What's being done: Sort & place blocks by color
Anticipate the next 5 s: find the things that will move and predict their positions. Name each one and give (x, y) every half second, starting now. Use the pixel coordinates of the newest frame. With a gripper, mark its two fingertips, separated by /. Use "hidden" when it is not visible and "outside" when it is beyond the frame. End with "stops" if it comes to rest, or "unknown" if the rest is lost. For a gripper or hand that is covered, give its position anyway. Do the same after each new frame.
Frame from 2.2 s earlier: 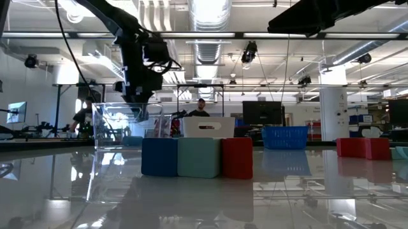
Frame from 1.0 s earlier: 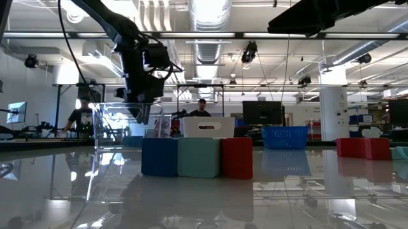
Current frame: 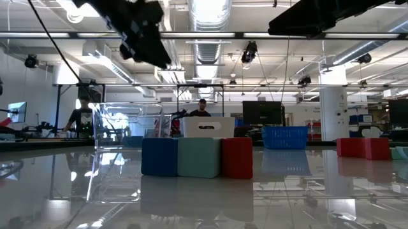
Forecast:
robot's left gripper: (164, 64)/(167, 60) (152, 24)/(148, 18) (147, 16)/(143, 10) (148, 19)/(144, 13) (148, 19)/(144, 13) (148, 19)/(144, 13) (140, 18)/(136, 11) (131, 17)/(126, 10) stops
robot's right gripper: (271, 26)/(270, 31) (270, 21)/(270, 31) (270, 13)/(270, 26) (325, 71)/(333, 76) (351, 96)/(358, 97) (353, 102)/(359, 102) (354, 108)/(360, 107) (354, 118)/(361, 115) (358, 143)/(363, 137) (358, 140)/(358, 140) (349, 130)/(349, 130)

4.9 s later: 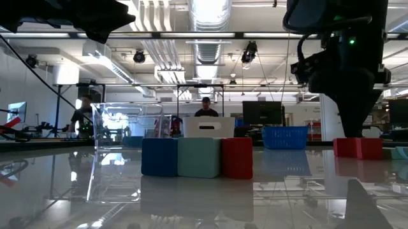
red notched block: (358, 148) (358, 148) (358, 148) (340, 148) (339, 148) (339, 148) (334, 144) (322, 132) (310, 120) (262, 91) (218, 80)
robot's right gripper: (352, 133)/(352, 133) (351, 114)/(353, 113) (346, 133)/(358, 130) (330, 138)/(342, 136) (329, 125)/(341, 123) (334, 128)/(348, 127) (331, 146)/(344, 143) (322, 156)/(328, 154) (311, 132)/(312, 132) (258, 91)/(259, 91) (211, 73)/(211, 73)

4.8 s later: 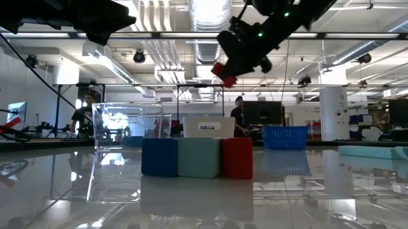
red notched block: (224, 74) (208, 88) (209, 100) (209, 112) hidden hidden hidden hidden hidden hidden hidden
robot's left gripper: (133, 18)/(128, 10) (136, 24)/(133, 18) (136, 26)/(133, 19) (138, 24)/(135, 16) (147, 20)/(145, 11) (151, 26)/(149, 14) (153, 29)/(152, 17) (148, 16)/(151, 10) (143, 7)/(146, 2) (142, 5)/outside outside
robot's right gripper: (223, 76)/(224, 76) (208, 86)/(209, 86) (213, 109)/(214, 109) (213, 100)/(218, 100) (213, 100)/(220, 101) (232, 53)/(238, 57) (264, 52)/(264, 52) (314, 77)/(318, 80) (332, 99)/(346, 103) (371, 138)/(381, 131) (363, 149)/(374, 142)

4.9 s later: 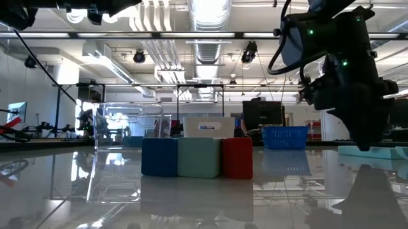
flat mint green block: (370, 152) (369, 152) (366, 152) (343, 135) (300, 108) (285, 116) hidden hidden hidden hidden hidden
robot's right gripper: (368, 147)/(379, 140) (362, 156)/(374, 150) (358, 156)/(365, 153) (337, 140)/(344, 139) (288, 99)/(294, 100) (279, 108)/(287, 109) (274, 102)/(283, 104) (239, 69)/(245, 75) (225, 55)/(229, 60) (209, 88)/(215, 91) (196, 118)/(211, 120)

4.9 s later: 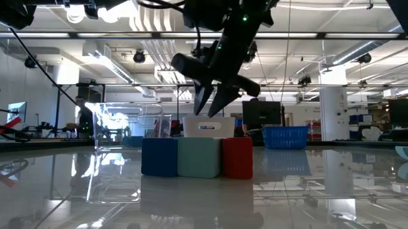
robot's left gripper: outside outside outside outside outside outside outside outside (160, 18)/(160, 10) (155, 89)/(154, 88) (180, 131)/(180, 131)
robot's right gripper: (201, 112)/(212, 114) (190, 139)/(211, 139) (199, 150)/(210, 148) (197, 125)/(205, 124) (200, 88)/(206, 87) (203, 116)/(210, 115) (207, 98)/(215, 97) (232, 59)/(236, 61) (243, 62)/(244, 64) (257, 51)/(257, 52) (260, 55)/(259, 56)

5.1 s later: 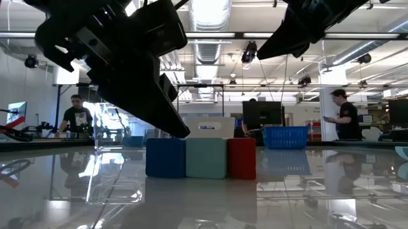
blue rectangular block: (166, 158) (135, 153) (116, 150) (118, 148) (117, 146) (134, 98) (141, 88) (137, 110) (134, 133) (133, 142) (133, 142)
robot's left gripper: (179, 134)/(179, 134) (138, 131)/(138, 131) (119, 92)/(119, 92) (124, 127)/(114, 123) (125, 145)/(120, 148) (142, 83)/(139, 81) (142, 91)/(143, 92) (140, 120)/(138, 121) (140, 120)/(137, 123) (149, 84)/(149, 85) (117, 55)/(113, 41)

